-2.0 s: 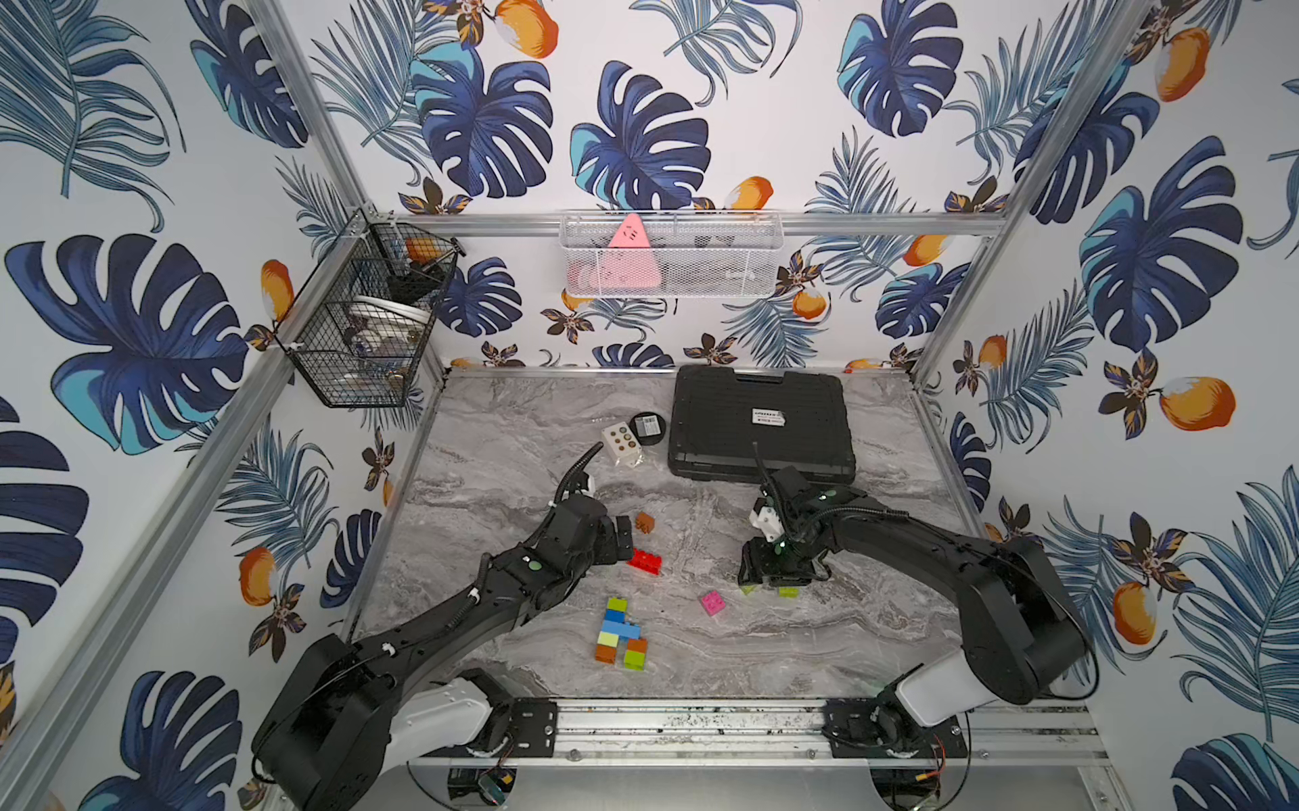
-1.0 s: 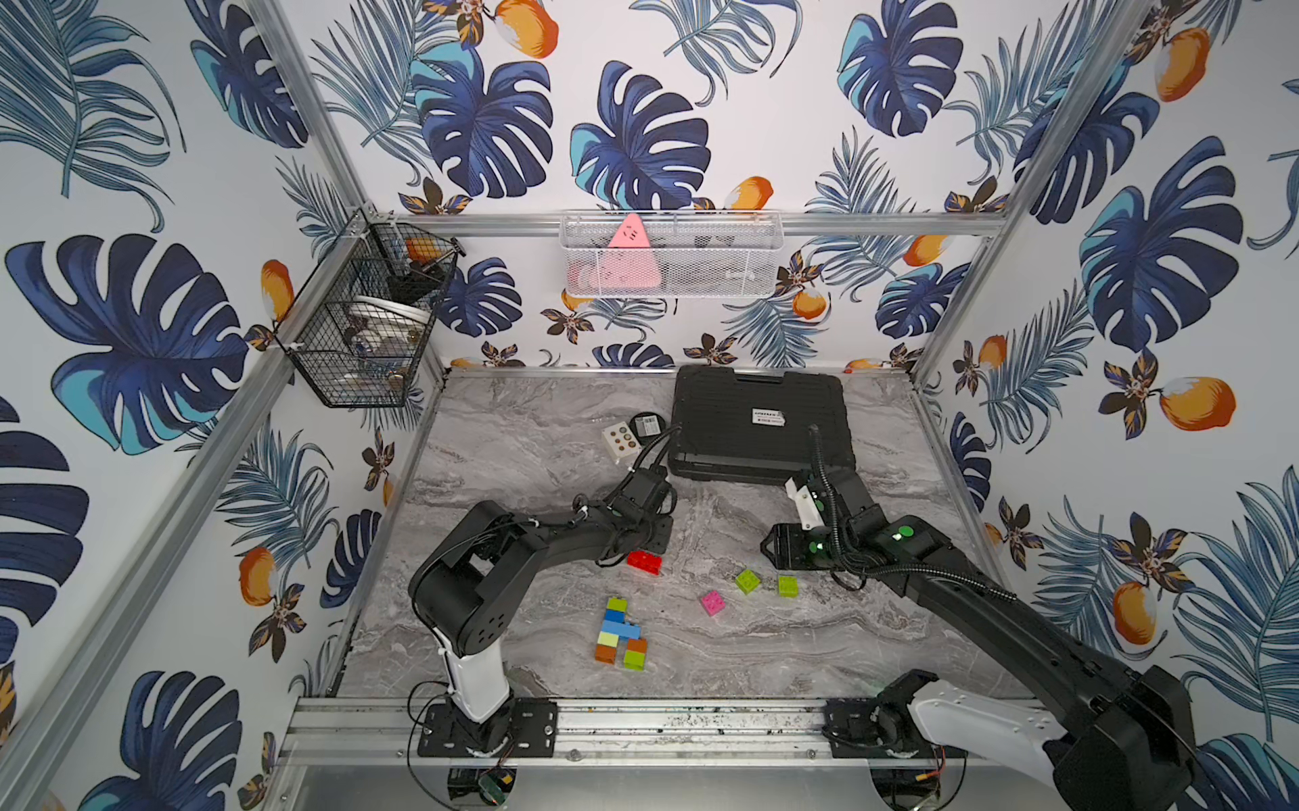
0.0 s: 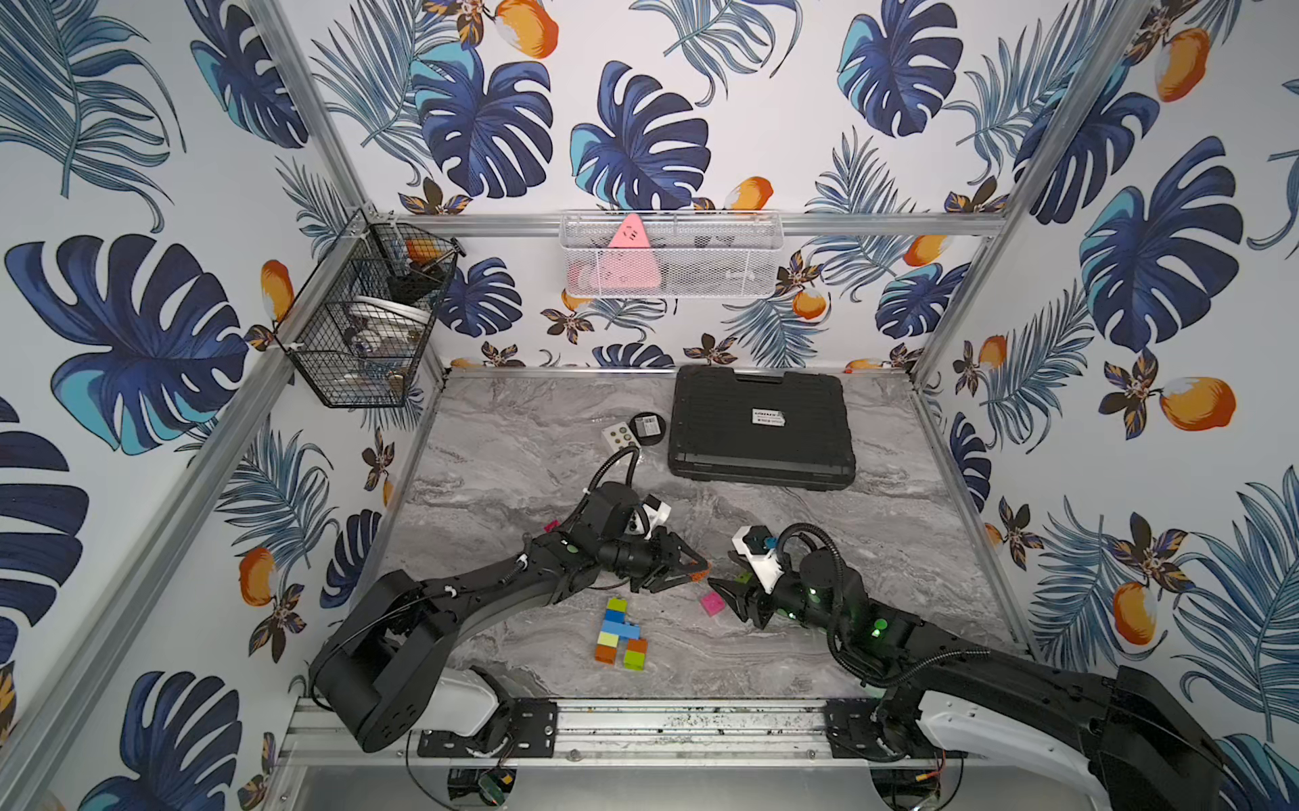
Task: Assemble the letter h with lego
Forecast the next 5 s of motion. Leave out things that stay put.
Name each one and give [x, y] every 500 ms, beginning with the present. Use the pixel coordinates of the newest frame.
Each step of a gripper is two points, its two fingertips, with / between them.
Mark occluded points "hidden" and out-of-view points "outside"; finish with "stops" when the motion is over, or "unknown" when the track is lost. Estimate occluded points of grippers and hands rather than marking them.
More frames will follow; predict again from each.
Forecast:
orange lego brick: [698, 576] [704, 574] [704, 576] [716, 642] [723, 653] stops
left gripper: [706, 564]/[692, 580] [712, 560]/[700, 580] [708, 527]/[684, 551] [641, 519]/[633, 541] [621, 511]/[615, 533] [618, 508]/[613, 528] [621, 509]/[617, 531] [671, 525]/[664, 547] [710, 553]/[715, 571] [719, 561]/[722, 580] [703, 539]/[701, 570]
right gripper: [710, 582]/[739, 614] [702, 570]/[725, 596] [706, 570]/[702, 586] [713, 631]/[711, 645] [724, 635]/[729, 652] [729, 620]/[740, 641] [732, 602]/[744, 624] [727, 551]/[741, 576] [718, 540]/[745, 563] [716, 557]/[736, 576] [751, 555]/[764, 575]

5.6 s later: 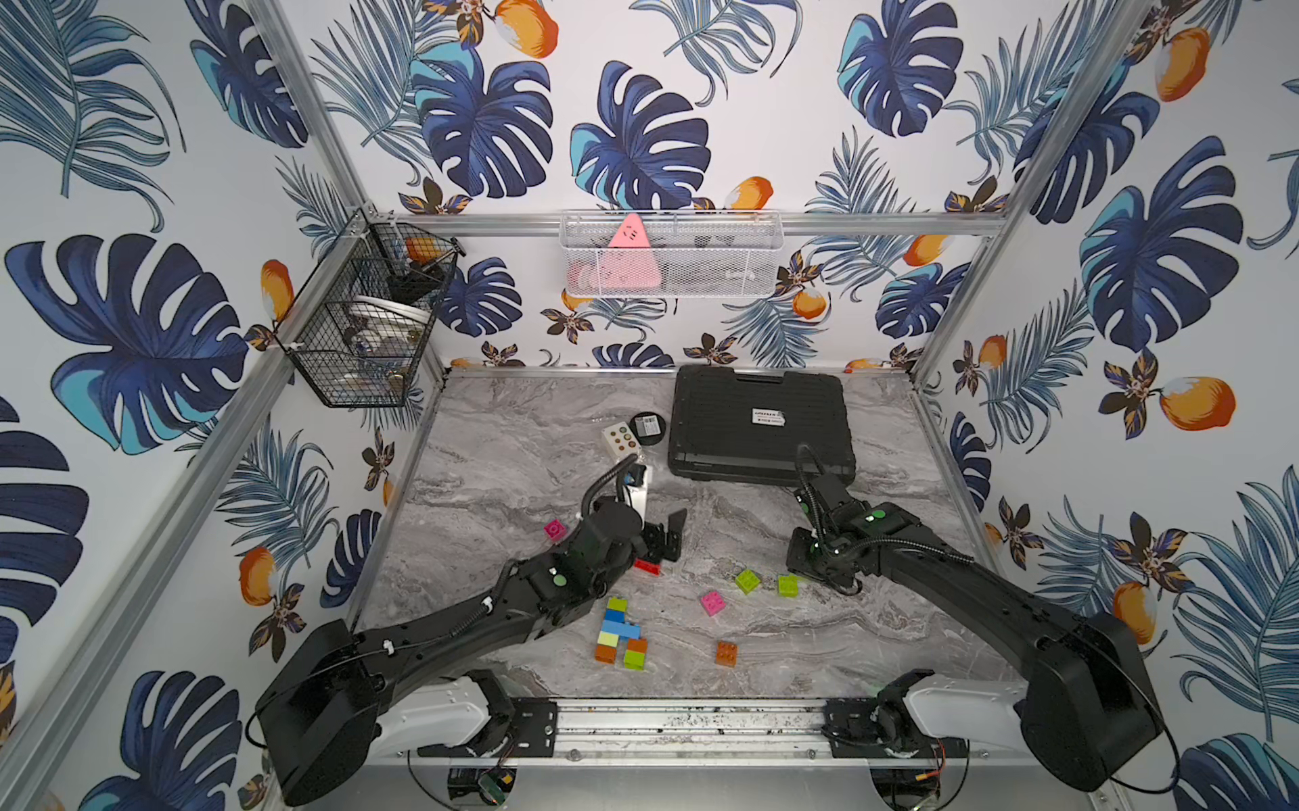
pink lego brick: [554, 529] hidden hidden hidden [692, 541] [732, 564] [733, 564] hidden hidden hidden hidden
left gripper: [684, 513]/[676, 558] [607, 515]/[597, 533] [587, 519]/[576, 539] [626, 518]/[615, 536] [705, 529]/[691, 549] [743, 547]/[725, 566] [723, 543]/[708, 563] [674, 531]/[668, 557] [625, 519]/[627, 551] stops
right gripper: [794, 551]/[798, 574] [806, 556]/[832, 578] [804, 537]/[824, 556] [788, 534]/[805, 553] [757, 549]/[767, 579] [741, 553]/[729, 585] [738, 557]/[730, 581] [745, 585]/[744, 606] [752, 613]/[758, 630] stops

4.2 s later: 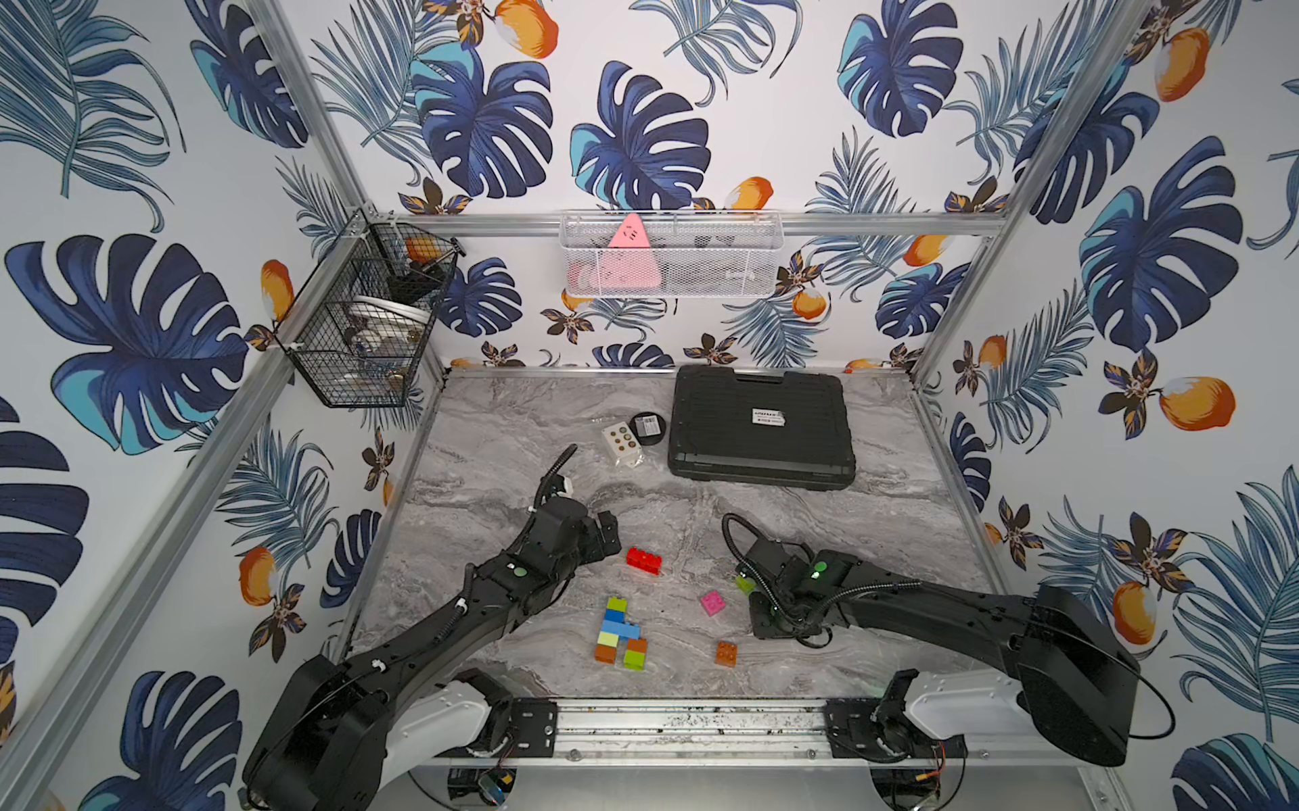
right gripper: [753, 620]/[763, 637] [755, 625]/[765, 642] [758, 605]/[768, 622] [777, 577]/[785, 594] [779, 572]/[788, 588] [777, 576]/[789, 592] [777, 582]/[792, 598] [770, 577]/[785, 593] [751, 554]/[765, 569] [731, 535]/[744, 550] [733, 550]/[746, 566]

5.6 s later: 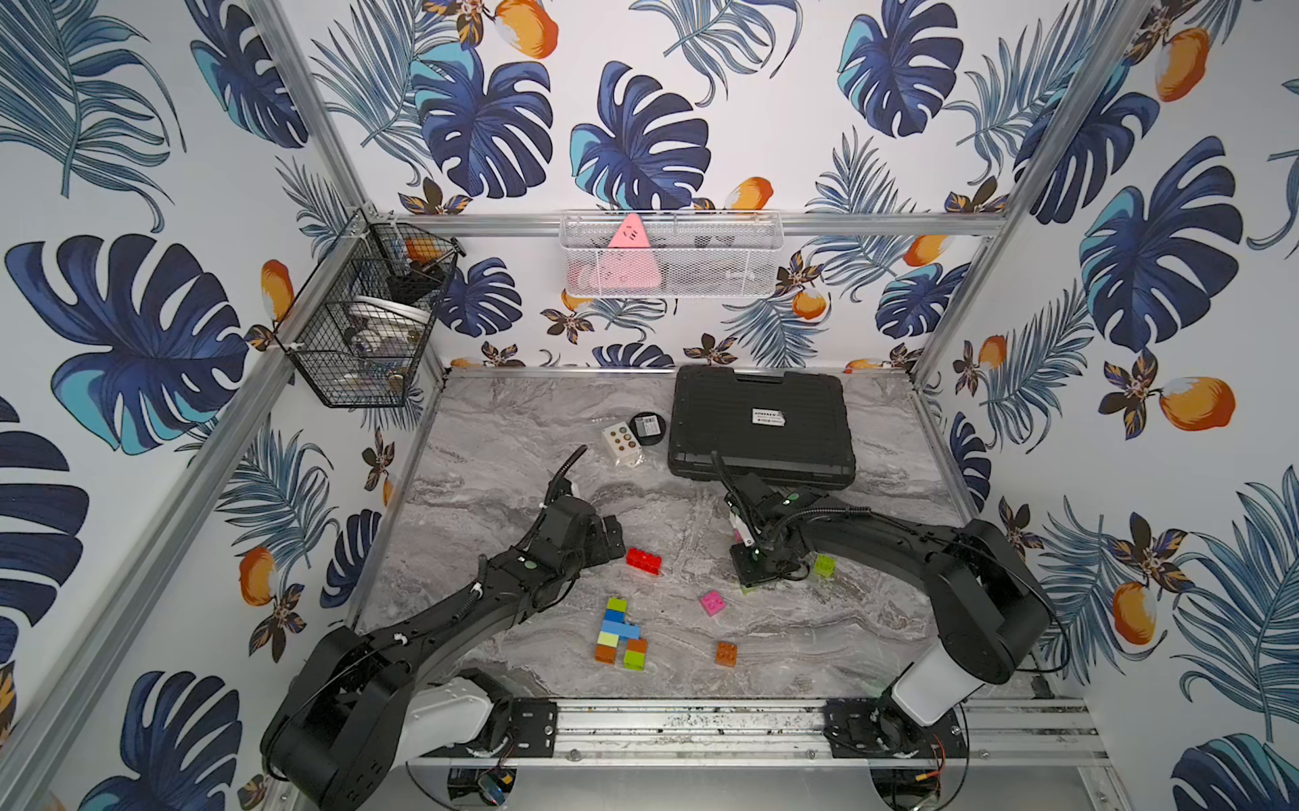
lime green lego brick: [747, 580] [753, 580] hidden hidden hidden hidden hidden hidden [717, 549] stops
right gripper: [735, 568]/[749, 586] [755, 551]/[765, 570] [743, 570]/[757, 588] [725, 580]/[740, 598] [707, 590]/[723, 608] [697, 595]/[712, 613] [696, 577]/[710, 594] [697, 550]/[708, 566] [743, 532]/[749, 553] [808, 550]/[836, 574] [804, 558]/[828, 576]

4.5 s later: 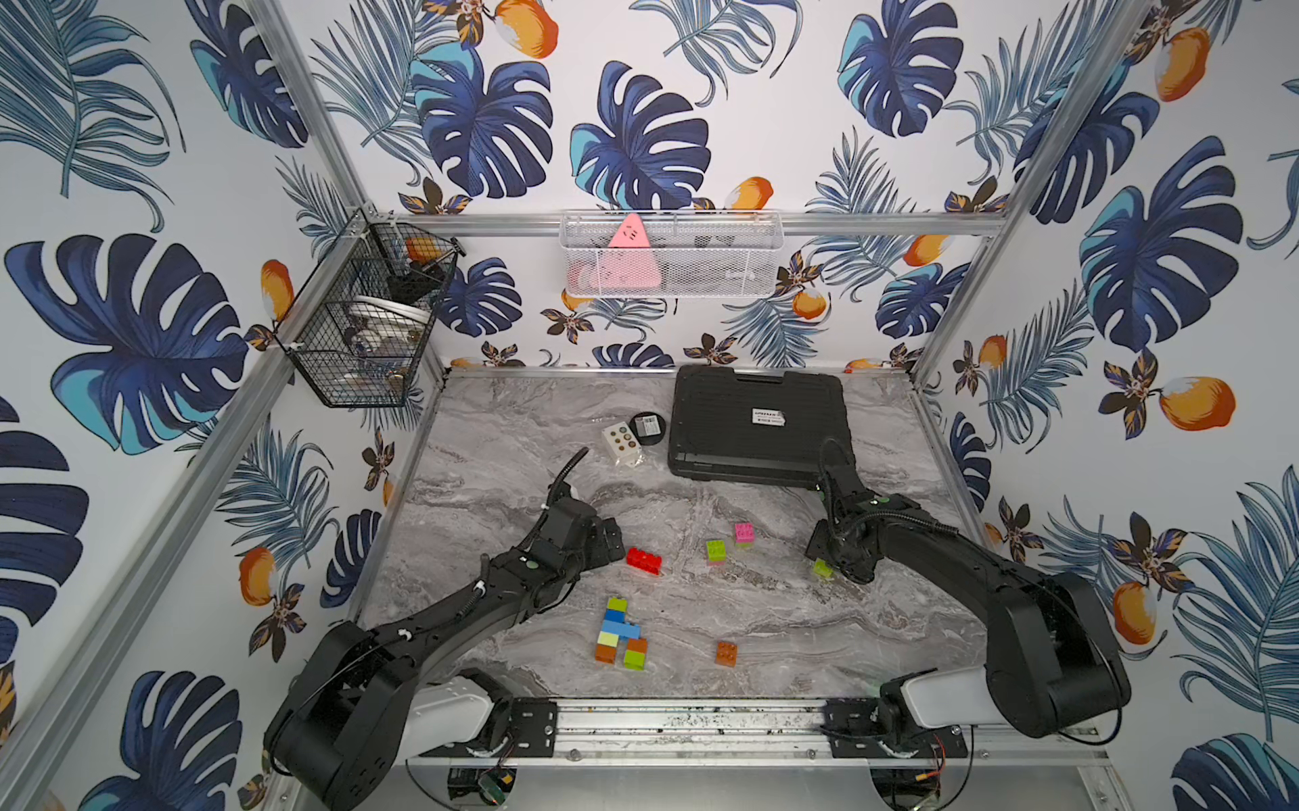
orange lego brick: [725, 653] [725, 653] [725, 653] hidden hidden hidden hidden [786, 539] stops
lime green lego brick: [824, 566] [824, 566] hidden hidden hidden hidden hidden hidden [786, 533] stops
left gripper: [615, 521]/[621, 556] [617, 521]/[623, 556] [617, 521]/[623, 554] [617, 521]/[623, 555] [616, 521]/[622, 556] [615, 521]/[621, 556] [618, 522]/[622, 556] [635, 525]/[638, 559] [652, 536]/[650, 567] [654, 546]/[648, 574] [655, 550]/[646, 579]
right gripper: [808, 549]/[836, 574] [808, 554]/[832, 572] [753, 621]/[763, 639] [723, 641]/[730, 659] [709, 644]/[719, 662] [703, 647]/[717, 665] [733, 591]/[745, 610] [759, 547]/[775, 562] [773, 523]/[793, 537] stops

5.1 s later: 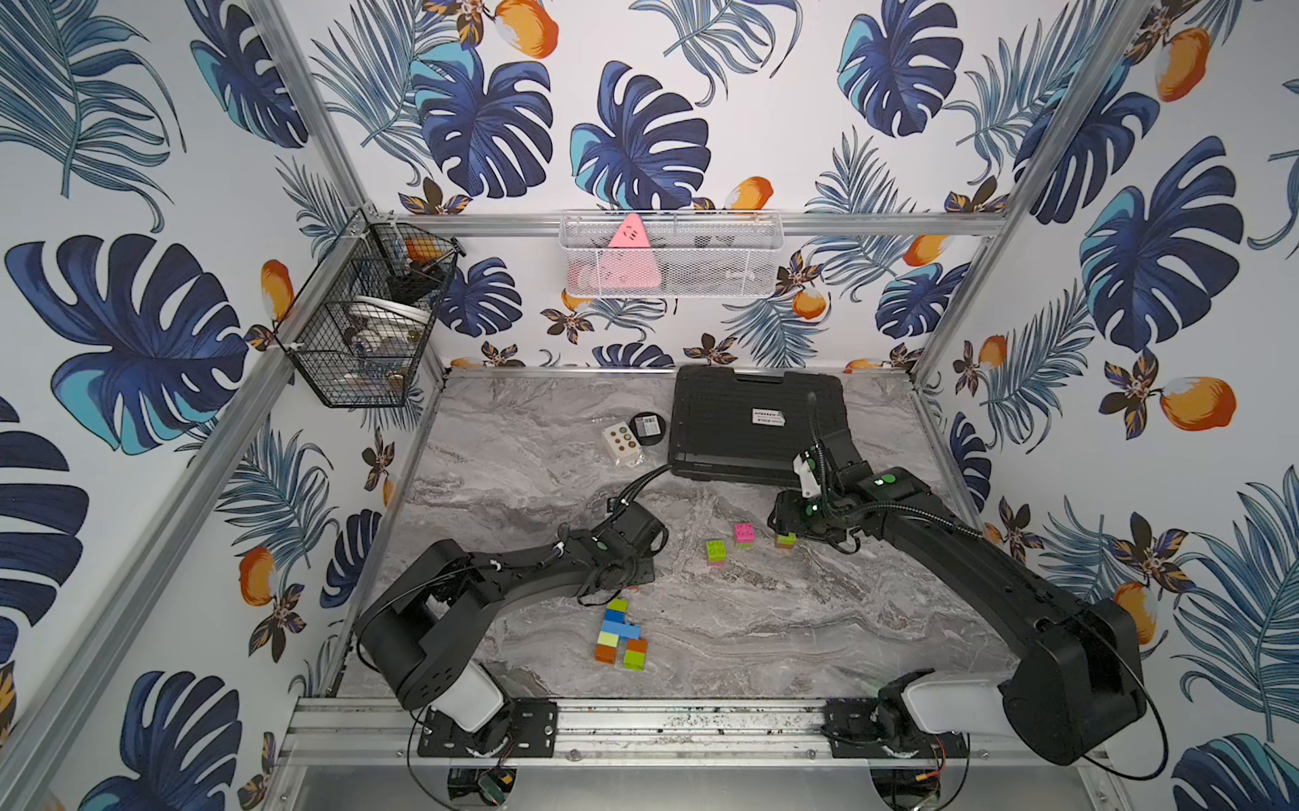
long red lego brick: hidden [696, 586] [735, 622] [739, 600] [737, 594] [741, 588] [761, 600] [763, 604] stops
left gripper: [656, 551]/[645, 580] [700, 567]/[693, 590] [747, 610]/[739, 629] [751, 586]/[743, 606] [741, 574]/[727, 598] [743, 576]/[727, 600] [753, 586]/[731, 606] [716, 574]/[696, 596] [679, 563]/[661, 586] [649, 553]/[632, 578] [645, 552]/[629, 578]
right gripper: [769, 519]/[783, 535] [766, 534]/[782, 552] [790, 554]/[802, 572] [751, 606]/[771, 624] [727, 602]/[741, 624] [733, 596]/[743, 620] [749, 600]/[763, 624] [745, 570]/[757, 593] [742, 541]/[750, 561] [739, 519]/[746, 537] [742, 529]/[749, 547]

